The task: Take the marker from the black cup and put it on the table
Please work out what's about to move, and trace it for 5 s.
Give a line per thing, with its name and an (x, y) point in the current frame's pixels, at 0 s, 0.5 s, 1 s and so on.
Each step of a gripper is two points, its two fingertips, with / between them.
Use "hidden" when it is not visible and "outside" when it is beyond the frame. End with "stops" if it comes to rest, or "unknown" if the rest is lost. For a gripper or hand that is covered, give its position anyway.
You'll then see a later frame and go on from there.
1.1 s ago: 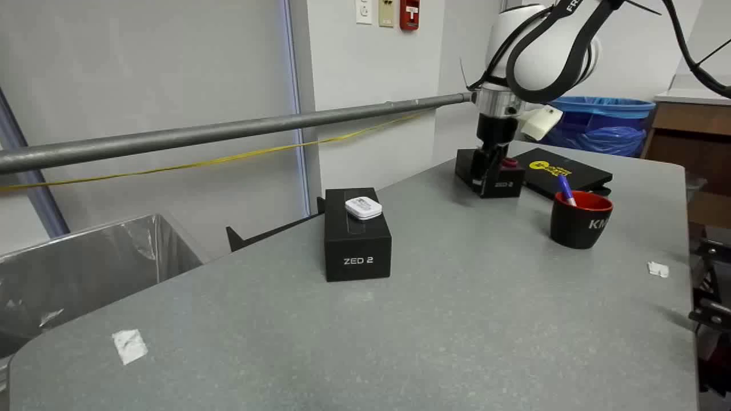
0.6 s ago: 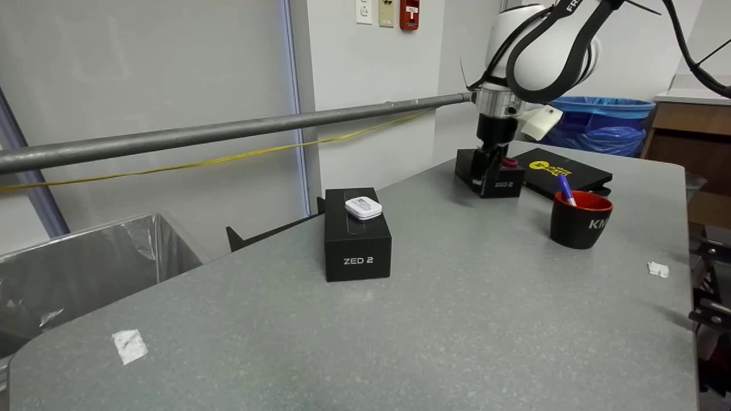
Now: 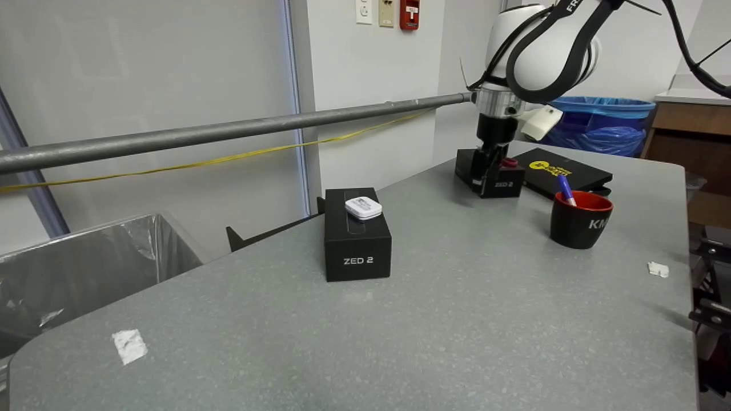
marker with blue cap: (574, 207) (574, 207) (574, 207) (574, 207) (574, 207) (574, 207) (574, 207) (573, 208) (573, 208) (567, 184) (547, 149)
robot gripper: (482, 194)/(475, 177) (479, 176)/(477, 162) (514, 154)/(512, 143) (542, 138)/(532, 137) (550, 147)/(543, 146) (553, 165)/(552, 159) (554, 184)/(558, 173) (548, 188)/(557, 183) (548, 183)/(556, 180) (544, 154)/(553, 151) (528, 115)/(537, 113)

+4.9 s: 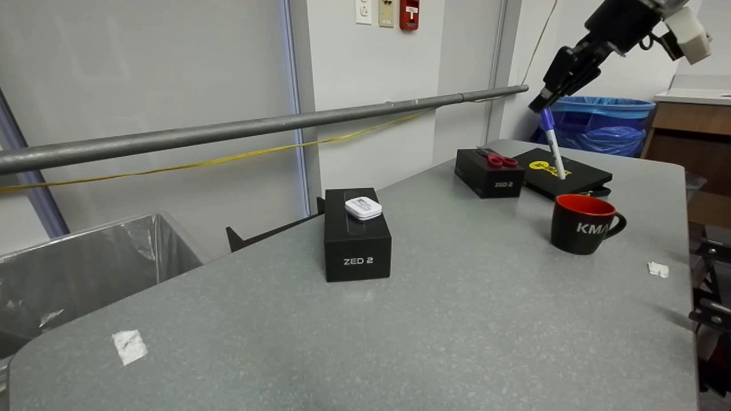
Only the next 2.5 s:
marker with blue cap: (553, 143) (508, 188) (487, 225) (478, 242) stops
robot gripper: (535, 110)/(544, 107) (484, 153)/(493, 151) (453, 205)/(461, 201) (434, 231)/(445, 226) (424, 227)/(441, 221) (417, 224)/(439, 218)

